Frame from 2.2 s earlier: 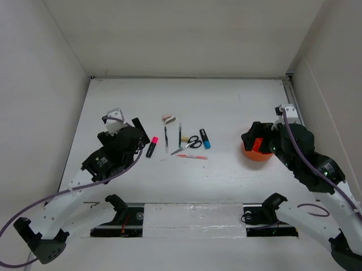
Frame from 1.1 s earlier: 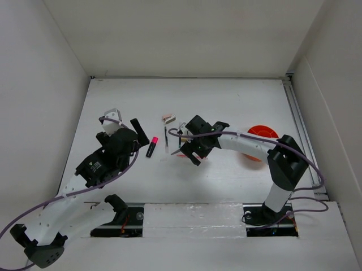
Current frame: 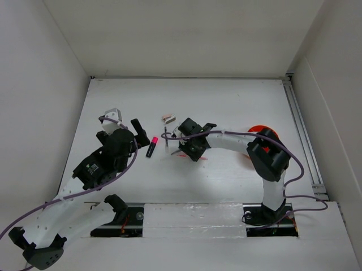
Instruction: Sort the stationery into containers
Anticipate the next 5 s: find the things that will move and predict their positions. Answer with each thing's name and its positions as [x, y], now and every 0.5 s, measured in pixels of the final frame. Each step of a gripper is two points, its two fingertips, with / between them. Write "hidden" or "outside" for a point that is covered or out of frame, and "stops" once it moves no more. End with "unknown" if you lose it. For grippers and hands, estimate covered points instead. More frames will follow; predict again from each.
red pen: [192, 157] [193, 157] [193, 156] hidden hidden hidden [219, 124] [219, 125] [219, 126] [219, 127] [211, 135]
robot's left gripper: [122, 138]/[144, 131] [122, 138]/[144, 131] [135, 142]/[156, 134] [148, 160]/[162, 143] [156, 168]/[165, 150] [160, 168]/[167, 151] [159, 171]/[164, 155] [160, 169]/[164, 156] [163, 166]/[165, 159] [165, 162]/[166, 161] [170, 137]/[171, 136]
robot's right gripper: [193, 160]/[196, 156] [194, 158]/[194, 158] [200, 142]/[200, 142] [219, 126]/[219, 126] [224, 125]/[225, 125] [222, 127]/[223, 127] [220, 129]/[220, 129] [221, 130]/[221, 130] [221, 130]/[221, 129] [221, 130]/[221, 130] [210, 140]/[210, 140]

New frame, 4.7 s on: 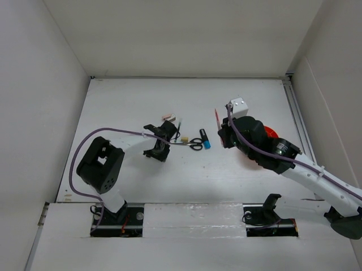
red pen: [219, 128] [204, 142] [187, 157] [183, 159] [181, 158] [181, 158] [180, 158] [180, 157] [181, 155] [183, 154] [181, 152]
robot's left gripper: [164, 159]/[165, 158] [176, 122]/[177, 122] [183, 133]/[183, 133] [178, 128]/[179, 128] [178, 129]/[179, 130] [179, 131]/[180, 131] stops
robot's right gripper: [220, 131]/[220, 131] [202, 149]/[202, 149] [186, 163]/[186, 163] [179, 166]/[179, 166] [181, 161]/[181, 160] [180, 161]/[180, 161] [179, 161]/[179, 161] [180, 161]/[180, 161] [180, 158]/[180, 158] [182, 155]/[183, 155] [180, 154]/[180, 154]

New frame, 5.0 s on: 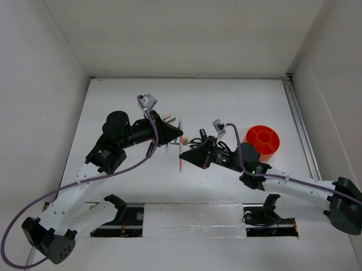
red pen: [181, 152] [182, 149] [185, 149] [186, 147] [187, 144] [189, 141] [187, 141] [186, 135] [194, 115] [229, 103] [279, 109]
clear pen cap: [182, 130] [183, 131] [185, 132] [186, 131] [186, 127] [186, 125] [186, 124] [187, 120] [197, 101] [236, 90] [289, 98]
robot's left gripper: [182, 131]/[183, 132] [183, 131]/[184, 131] [186, 134]/[186, 134] [187, 133]/[187, 134] [187, 129]/[188, 130] [188, 127]/[188, 128] [187, 127]/[188, 127] [186, 126]/[187, 127] [182, 133]/[191, 142] [160, 130]/[179, 130] [155, 130]/[175, 129]
robot's right gripper: [180, 154]/[180, 154] [180, 152]/[180, 151] [186, 153]/[186, 152] [183, 151]/[184, 151] [188, 147]/[188, 146] [189, 144]/[189, 144] [187, 143]/[187, 143] [186, 143]/[186, 143] [186, 124]/[186, 124] [232, 102]/[232, 102] [274, 113]/[275, 113]

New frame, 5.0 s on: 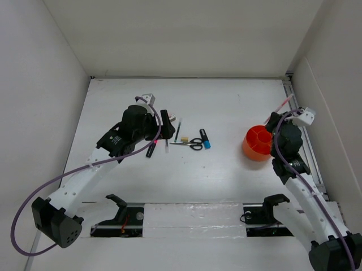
red pen: [279, 109] [281, 120] [276, 125] [274, 128] hidden hidden [270, 135] hidden [270, 135] stops
clear pen cap: [289, 98] [290, 111] [285, 116] [283, 119] hidden hidden [275, 132] hidden [275, 132] stops
robot's left gripper: [155, 130]/[175, 129] [158, 131]/[178, 132] [160, 131]/[179, 132] [161, 131]/[180, 132] [161, 132]/[180, 132] [158, 131]/[178, 131] [138, 123]/[160, 117] [107, 130]/[125, 116] [105, 129]/[123, 115] stops
robot's right gripper: [274, 113]/[275, 113] [275, 125]/[275, 125] [273, 130]/[273, 130] [271, 134]/[272, 134] [269, 132]/[274, 136] [256, 114]/[274, 124] [202, 116]/[222, 118] [176, 108]/[188, 109] [176, 121]/[185, 121] [177, 126]/[184, 126] [181, 126]/[182, 126]

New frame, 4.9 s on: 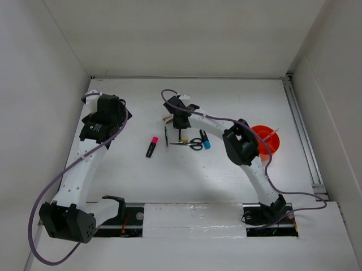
clear pen cap: [275, 132] [275, 132] hidden hidden hidden hidden hidden hidden hidden [279, 139] [279, 139]
green pen: [180, 130] [183, 127] [227, 121] [259, 119] [273, 121] hidden hidden hidden hidden [267, 133] [267, 133]
robot's left gripper: [104, 128]/[123, 114] [104, 127]/[123, 113] [111, 125]/[130, 113] [123, 122]/[143, 114] [128, 121]/[147, 114] [129, 122]/[148, 115] [130, 123]/[148, 115] [130, 123]/[149, 115] [130, 123]/[148, 115] [119, 126]/[138, 115] [103, 133]/[120, 118]
robot's right gripper: [180, 126]/[182, 126] [184, 122]/[185, 122] [232, 87]/[233, 87] [265, 113]/[266, 113] [278, 115]/[279, 115] [280, 120]/[281, 121] [279, 124]/[280, 125] [275, 127]/[277, 130] [263, 118]/[279, 130] [203, 101]/[220, 102] [162, 122]/[173, 119]

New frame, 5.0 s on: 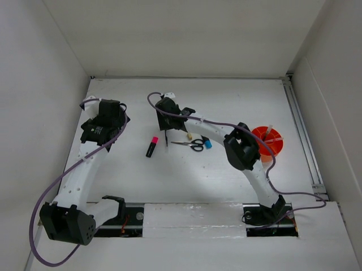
black pen: [166, 139] [166, 139] [169, 139] [188, 132] [231, 117] [273, 121] [279, 120] [280, 126] hidden hidden hidden
robot's left gripper: [103, 133]/[120, 118] [103, 133]/[121, 118] [102, 133]/[119, 117] [102, 132]/[120, 117] [103, 130]/[121, 116] [107, 127]/[125, 114] [109, 126]/[128, 113] [111, 125]/[130, 113] stops
robot's right gripper: [163, 125]/[174, 122] [164, 129]/[171, 127] [166, 131]/[167, 130] [164, 131]/[164, 131] [224, 98]/[224, 98] [288, 115]/[288, 115] [287, 111]/[287, 111] [291, 116]/[291, 116] [292, 121]/[292, 122] [288, 124]/[288, 124] [283, 122]/[289, 129]

